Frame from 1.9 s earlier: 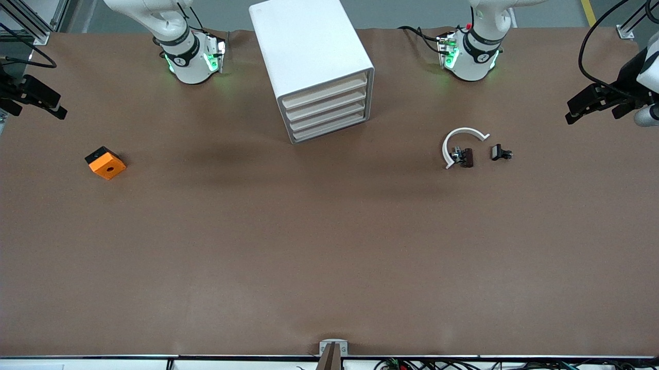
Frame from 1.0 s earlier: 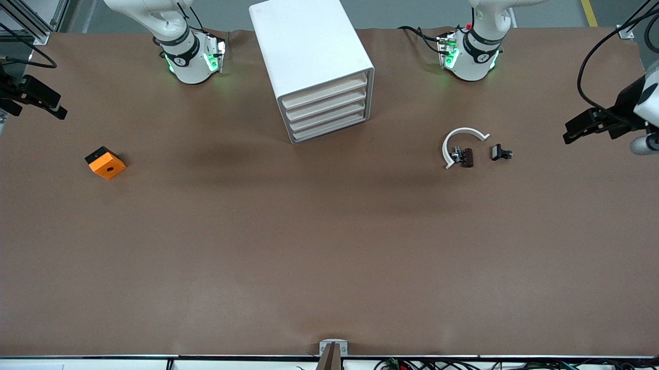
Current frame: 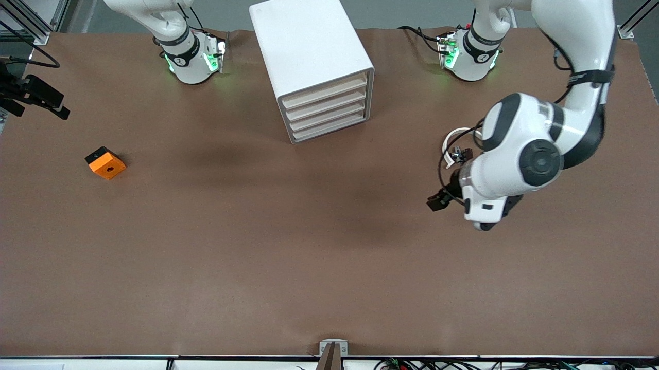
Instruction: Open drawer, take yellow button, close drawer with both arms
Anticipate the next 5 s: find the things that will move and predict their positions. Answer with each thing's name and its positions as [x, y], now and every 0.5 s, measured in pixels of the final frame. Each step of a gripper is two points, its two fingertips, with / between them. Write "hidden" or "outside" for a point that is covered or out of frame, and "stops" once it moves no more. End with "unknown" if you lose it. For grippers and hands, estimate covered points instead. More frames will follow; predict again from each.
white drawer: [320, 74] [320, 74] [320, 74] [320, 74] [320, 74] [320, 74] [320, 74] [320, 74] [320, 74] [326, 86] [334, 103]
robot's left gripper: [431, 199]/[454, 176] [392, 189]/[400, 160] [366, 163]/[367, 136] [357, 137]/[359, 112] [346, 126]/[345, 107] [334, 113]/[333, 100] [327, 104]/[326, 94] [323, 98]/[322, 88] [321, 91]/[320, 88] [327, 101]/[326, 97] [340, 126]/[339, 123]
robot's right gripper: [24, 113]/[66, 116] [22, 113]/[65, 115] [40, 119]/[83, 119] [56, 129]/[98, 129] [92, 134]/[133, 137] [141, 124]/[178, 130] [153, 119]/[189, 127] [162, 117]/[198, 125] [166, 117]/[201, 126] [169, 117]/[203, 128] [202, 105]/[234, 123]

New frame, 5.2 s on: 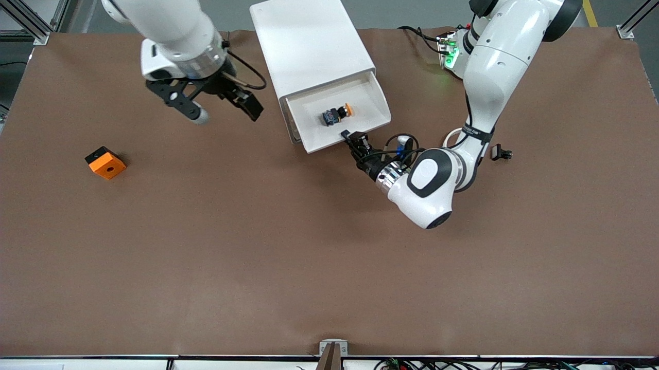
white drawer: [337, 110] [335, 113] [335, 113] [335, 113] [335, 113] [335, 113] [335, 113] [335, 113] [331, 104] [327, 95] [324, 87]
yellow button with black body: [337, 114] [335, 118] [335, 118] [335, 118] [335, 118] [335, 118] [333, 120] [332, 122] [266, 124] [195, 127] [132, 134]
robot's left gripper: [343, 134]/[343, 131] [358, 159]/[355, 143] [395, 189]/[389, 164] [444, 207]/[452, 175] [468, 206]/[491, 180] [485, 204]/[512, 187] [445, 188]/[475, 180] [402, 172]/[431, 164] [365, 154]/[392, 145] [340, 134]/[367, 124] [325, 113]/[351, 103]
robot's right gripper: [225, 97]/[254, 117] [278, 89]/[303, 113] [306, 99]/[326, 124] [313, 107]/[332, 131] [321, 109]/[341, 132] [324, 118]/[335, 131] [326, 120]/[334, 130] [321, 123]/[329, 133] [263, 107]/[276, 116] [169, 119]/[186, 124] [121, 147]/[138, 149]

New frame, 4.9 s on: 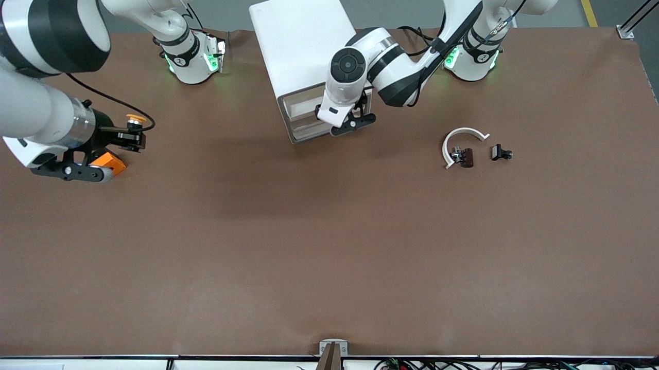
white drawer: [324, 87] [323, 82] [322, 79] [321, 76] stops
yellow button with black body: [135, 128] [119, 161] [122, 179] [130, 191] [138, 203] stops
robot's left gripper: [326, 115]/[352, 105] [322, 107]/[348, 96] [322, 108]/[347, 97] [348, 149]/[372, 133] [406, 193]/[427, 171] [480, 207]/[504, 184] [546, 182]/[580, 164] [570, 144]/[612, 133] [578, 114]/[623, 110] [559, 108]/[604, 105] [563, 109]/[608, 104]
robot's right gripper: [125, 142]/[142, 144] [105, 174]/[120, 175] [111, 195]/[124, 196] [119, 204]/[131, 205] [131, 210]/[143, 210] [132, 211]/[145, 212] [120, 212]/[147, 212] [105, 204]/[135, 204] [94, 185]/[128, 185] [78, 168]/[115, 168] [49, 161]/[89, 161]

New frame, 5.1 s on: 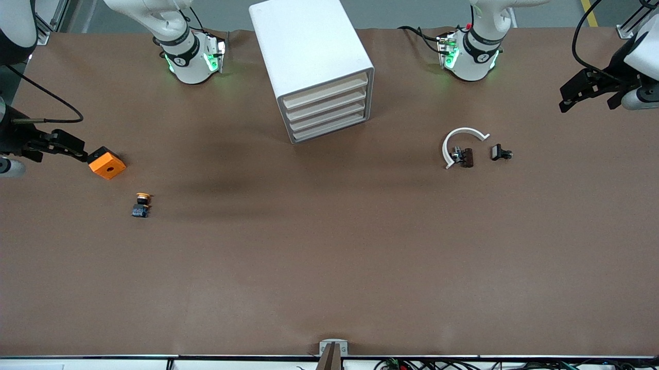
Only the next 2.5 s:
robot's left gripper: [563, 109]/[608, 104] [563, 107]/[608, 102] [562, 99]/[607, 95] [564, 103]/[609, 99] [568, 112]/[614, 108] [567, 122]/[613, 118]
robot's right gripper: [42, 158]/[84, 158] [31, 154]/[74, 154] stops

